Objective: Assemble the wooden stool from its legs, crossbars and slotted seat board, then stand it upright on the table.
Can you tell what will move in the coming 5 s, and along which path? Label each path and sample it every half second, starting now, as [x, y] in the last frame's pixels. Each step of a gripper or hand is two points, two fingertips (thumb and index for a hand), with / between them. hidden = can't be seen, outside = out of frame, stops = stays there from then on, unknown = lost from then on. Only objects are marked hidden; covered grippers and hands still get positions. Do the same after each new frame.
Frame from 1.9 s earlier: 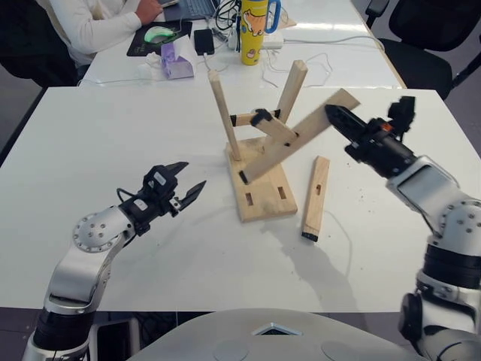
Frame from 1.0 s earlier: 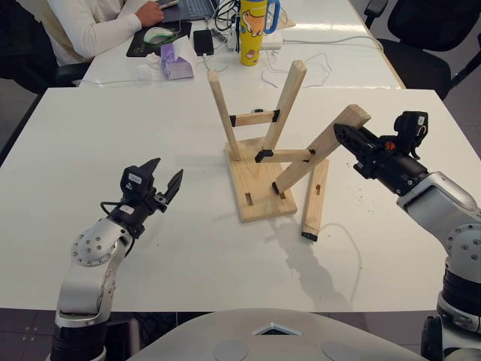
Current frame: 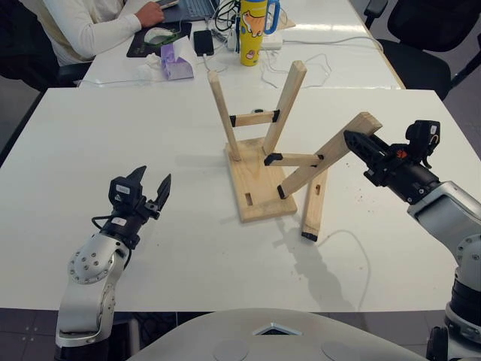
slotted wooden seat board: [260, 178] [263, 178] [269, 177] [266, 162] [262, 154] [268, 153] stops
wooden leg: [225, 115] [228, 115] [235, 115] [234, 102] [229, 94] [234, 94] stops
wooden leg: [285, 107] [287, 107] [294, 107] [288, 96] [282, 88] [287, 85] stops
wooden crossbar with black ends: [255, 118] [258, 118] [265, 117] [261, 105] [255, 96] [261, 95] stops
wooden leg: [328, 156] [329, 158] [329, 160] [316, 143] [305, 125] [319, 127] [323, 129] stops
wooden crossbar with black ends: [293, 160] [292, 164] [290, 169] [280, 152] [271, 132] [285, 138] [289, 141] stops
wooden leg: [316, 199] [316, 199] [317, 200] [316, 199] [314, 199] [317, 199] [318, 199] [318, 199] [320, 199] [344, 180] [390, 75]
left gripper: [146, 165]/[171, 174] [142, 157]/[167, 166] [145, 147]/[171, 157] [150, 136]/[177, 147] [151, 110]/[178, 123] [153, 105]/[179, 119] [141, 116]/[169, 125] [146, 119]/[175, 124] [150, 112]/[178, 117] [151, 107]/[180, 113] [150, 92]/[179, 98]
right gripper: [343, 132]/[352, 133] [342, 136]/[352, 137] [338, 141]/[350, 141] [322, 123]/[336, 123] [310, 100]/[327, 101] [321, 147]/[337, 147] [313, 180]/[335, 176] [313, 193]/[338, 187] [307, 201]/[333, 194] [333, 182]/[352, 178] [376, 85]/[396, 82]
person's hand: [159, 5]/[165, 12] [157, 2]/[163, 9] [160, 6]/[165, 13] [160, 12]/[164, 20] [159, 17]/[163, 24] [161, 8]/[165, 15] [161, 5]/[165, 13] stops

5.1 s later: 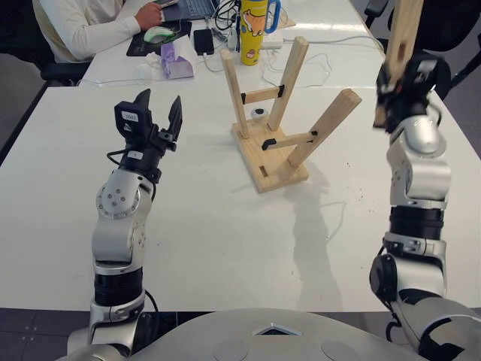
slotted wooden seat board: [269, 153] [269, 153] [269, 153] [269, 153] [269, 153] [269, 153] [269, 153] [267, 152] [258, 151] [250, 150] [246, 154]
wooden leg: [235, 94] [235, 94] [235, 94] [235, 94] [235, 94] [235, 94] [235, 94] [234, 93] [226, 90] [219, 87] [214, 91]
wooden leg: [289, 84] [289, 84] [289, 84] [289, 84] [289, 84] [289, 84] [289, 84] [287, 84] [281, 85] [274, 85] [270, 88]
wooden crossbar with black ends: [262, 95] [262, 95] [262, 95] [262, 95] [262, 95] [262, 95] [262, 95] [261, 95] [254, 94] [247, 92] [242, 96]
wooden leg: [323, 129] [323, 129] [323, 129] [323, 129] [323, 129] [323, 129] [323, 129] [320, 129] [305, 129] [290, 129] [285, 134]
wooden crossbar with black ends: [289, 141] [289, 141] [289, 141] [289, 141] [289, 141] [289, 141] [289, 141] [285, 140] [270, 138] [254, 136] [249, 141]
wooden leg: [399, 54] [308, 24] [236, 63] [233, 81] [226, 83] [193, 89] [180, 94] [182, 99] [188, 121] [194, 143] [195, 145]
left gripper: [150, 89]/[179, 95] [179, 52]/[206, 48] [207, 47]/[235, 34] [193, 34]/[211, 20] [180, 35]/[188, 25] [144, 49]/[148, 42] [129, 57]/[132, 50] [132, 64]/[135, 57] [145, 91]/[147, 85] [158, 119]/[159, 113] [162, 119]/[167, 113]
right gripper: [384, 65]/[404, 63] [285, 9]/[323, 5] [242, 98]/[264, 70] [241, 112]/[258, 84] [250, 99]/[268, 72] [296, 56]/[320, 37] [343, 79]/[365, 78] [325, 102]/[344, 101] [310, 103]/[328, 102] [295, 103]/[311, 103] [289, 108]/[306, 108]
person's hand: [159, 4]/[163, 11] [161, 4]/[165, 11] [162, 4]/[165, 11] [161, 4]/[165, 11] [161, 4]/[165, 11] [161, 4]/[165, 11] [160, 4]/[164, 11] [159, 3]/[163, 11] [152, 2]/[157, 8] [145, 0]/[150, 5] [147, 0]/[152, 5]

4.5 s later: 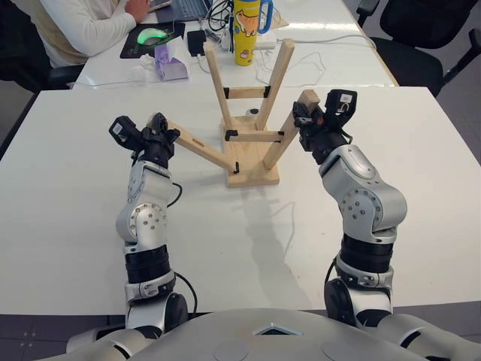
slotted wooden seat board: [250, 150] [246, 154] [242, 157] [238, 161] stops
wooden leg: [219, 87] [214, 91] [209, 95] [204, 99] [204, 99] [206, 99] [212, 99] [214, 100] stops
wooden leg: [274, 85] [270, 88] [265, 92] [261, 95] [261, 95] [263, 97] [268, 99] [269, 100] stops
wooden crossbar with black ends: [247, 92] [242, 96] [237, 100] [232, 103] [232, 103] [234, 104] [239, 105] [242, 106] stops
wooden leg: [290, 129] [285, 134] [280, 138] [275, 143] [271, 144] [271, 145] [275, 147] [276, 147] [277, 148] [275, 148] [273, 150]
wooden crossbar with black ends: [254, 136] [249, 141] [244, 145] [239, 150] [235, 150] [235, 150] [240, 150] [240, 150] [240, 151] [239, 151] [236, 152]
wooden leg: [194, 143] [195, 145] [196, 146] [197, 148] [198, 148] [200, 147] [205, 146] [206, 146] [207, 146] [205, 146] [202, 147]
left gripper: [158, 119]/[159, 113] [162, 119]/[167, 113] [166, 118]/[174, 113] [171, 118]/[181, 114] [174, 118]/[186, 113] [178, 117]/[191, 113] [186, 115]/[199, 111] [186, 116]/[199, 112] [187, 115]/[200, 112] [185, 116]/[198, 113] [181, 118]/[194, 114]
right gripper: [295, 103]/[311, 103] [289, 108]/[306, 108] [284, 113]/[301, 113] [278, 117]/[295, 118] [273, 119]/[290, 119] [273, 121]/[290, 121] [271, 106]/[290, 103] [255, 62]/[278, 53] [222, 114]/[235, 111] [223, 123]/[234, 119] [222, 132]/[232, 131]
person's hand: [145, 0]/[150, 5] [147, 0]/[152, 5] [149, 0]/[154, 6] [151, 0]/[156, 6] [150, 0]/[155, 6] [153, 1]/[158, 7] [157, 3]/[163, 10] [156, 6]/[163, 12] [154, 4]/[162, 10] stops

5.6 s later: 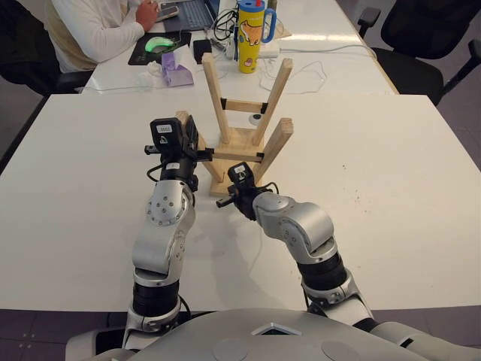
slotted wooden seat board: [238, 163] [238, 163] [236, 163] [236, 162] [236, 161] [235, 160] [233, 157] stops
wooden leg: [216, 99] [216, 99] [213, 99] [217, 97] [220, 94] [216, 93] [209, 91] [201, 90] [201, 90] [207, 92] [210, 90]
wooden leg: [272, 102] [272, 102] [269, 102] [272, 102] [275, 103] [271, 100] [265, 95] [259, 89] [259, 89] [264, 91] [266, 92]
wooden crossbar with black ends: [244, 106] [244, 106] [240, 106] [244, 105] [247, 104] [243, 102] [237, 99] [230, 96] [230, 96] [234, 98] [238, 97]
wooden leg: [271, 151] [271, 151] [268, 150] [270, 150] [272, 150] [271, 147] [268, 144] [266, 140] [266, 140] [271, 142] [271, 144]
left gripper: [177, 119]/[191, 115] [177, 119]/[191, 115] [174, 119]/[189, 115] [181, 115]/[194, 111] [188, 112]/[202, 109] [184, 110]/[202, 109] [174, 107]/[197, 108] [163, 104]/[192, 107] [115, 3]/[148, 0] [167, 81]/[173, 80] [141, 49]/[147, 47]
right gripper: [230, 187]/[236, 185] [270, 181]/[275, 178] [280, 144]/[298, 137] [270, 146]/[290, 140] [272, 146]/[290, 141] [272, 136]/[291, 130] [271, 117]/[289, 112] [269, 99]/[287, 94] [286, 5]/[306, 0] [270, 74]/[276, 71] [277, 56]/[282, 54]
person's hand: [152, 1]/[159, 7] [152, 2]/[159, 8] [154, 2]/[162, 10] [161, 5]/[166, 14] [163, 9]/[168, 18] [162, 8]/[166, 16] [159, 4]/[163, 11] [156, 0]/[161, 5] [156, 0]/[161, 5] [160, 0]/[165, 5] [156, 0]/[160, 5]

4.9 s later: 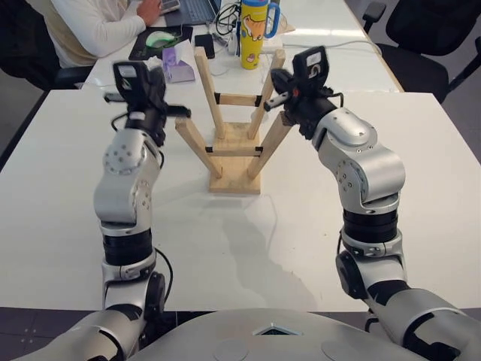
slotted wooden seat board: [235, 157] [236, 157] [236, 156] [236, 155] [224, 169] [223, 170] [224, 170] [227, 168] [231, 164] [234, 161] [232, 158]
wooden leg: [210, 92] [212, 92] [212, 92] [212, 89] [227, 98] [232, 100] [236, 100] [224, 101] [206, 103] [192, 105] [192, 107]
wooden leg: [266, 94] [268, 94] [269, 93] [270, 91] [276, 122] [275, 131] [273, 135] [271, 126] [269, 110] [267, 98] [261, 111]
wooden crossbar with black ends: [238, 99] [239, 99] [240, 99] [240, 97] [248, 116] [250, 121] [251, 124] [256, 125] [264, 126] [269, 126] [264, 118]
wooden leg: [271, 144] [271, 145] [271, 144] [270, 143] [221, 168] [204, 170] [194, 168] [191, 161] [193, 153] [194, 147] [193, 123]
wooden crossbar with black ends: [234, 151] [234, 151] [234, 151] [233, 150] [195, 155] [185, 152] [179, 147] [182, 140] [190, 133] [195, 128] [194, 121]
wooden leg: [198, 147] [199, 145] [199, 145] [197, 143] [170, 136] [163, 130] [161, 125] [194, 129] [245, 136] [283, 142] [274, 118]
left gripper: [153, 69]/[159, 67] [180, 63]/[186, 62] [155, 58]/[161, 56] [96, 41]/[101, 38] [80, 37]/[85, 34] [116, 91]/[120, 90] [159, 154]/[162, 156] [177, 176]/[180, 178] [182, 177]/[186, 180] [187, 179]/[191, 181] [179, 158]/[183, 161]
right gripper: [271, 71]/[277, 68] [278, 82]/[283, 80] [279, 100]/[284, 97] [279, 111]/[284, 108] [259, 151]/[262, 148] [264, 150]/[267, 146] [273, 141]/[277, 137] [279, 149]/[283, 145] [284, 164]/[288, 161] [285, 176]/[289, 172] [283, 160]/[287, 156]

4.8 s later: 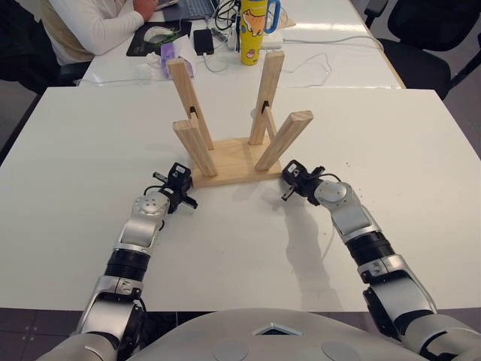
slotted wooden seat board: [234, 161] [228, 154] [180, 159] [180, 159] [187, 157] [189, 155] [189, 154] [240, 160] [245, 160] stops
wooden leg: [192, 105] [193, 110] [173, 133] [174, 133] [183, 130] [190, 127] [191, 127] [216, 134] stops
wooden leg: [267, 98] [255, 126] [232, 144] [233, 144] [240, 146] [243, 150] [244, 150] [272, 144] [274, 140] stops
wooden crossbar with black ends: [269, 125] [258, 111] [228, 131] [229, 131] [238, 132] [243, 136] [243, 136] [280, 129] [280, 125] stops
wooden leg: [195, 147] [191, 94] [159, 96] [160, 96] [171, 92] [181, 91] [182, 91] [217, 96] stops
wooden crossbar with black ends: [195, 128] [193, 113] [168, 118] [169, 118] [180, 115] [188, 113] [189, 113] [217, 117] stops
wooden leg: [284, 141] [262, 92] [228, 108] [229, 108] [238, 110] [243, 114] [244, 114] [290, 108] [288, 104] stops
left gripper: [188, 179]/[192, 181] [169, 135]/[174, 137] [151, 120]/[156, 122] [129, 147]/[132, 149] [147, 158]/[150, 161] [144, 174]/[147, 178] [142, 126]/[145, 130] [186, 135]/[189, 139] [181, 153]/[184, 156] [194, 161]/[196, 165] [195, 165]/[198, 168]
right gripper: [282, 175]/[286, 171] [285, 142]/[288, 139] [280, 137]/[283, 134] [276, 147]/[279, 144] [271, 156]/[274, 153] [280, 163]/[284, 159] [280, 162]/[283, 158] [293, 158]/[297, 154] [298, 156]/[301, 152] [295, 165]/[300, 160] [290, 178]/[295, 174]

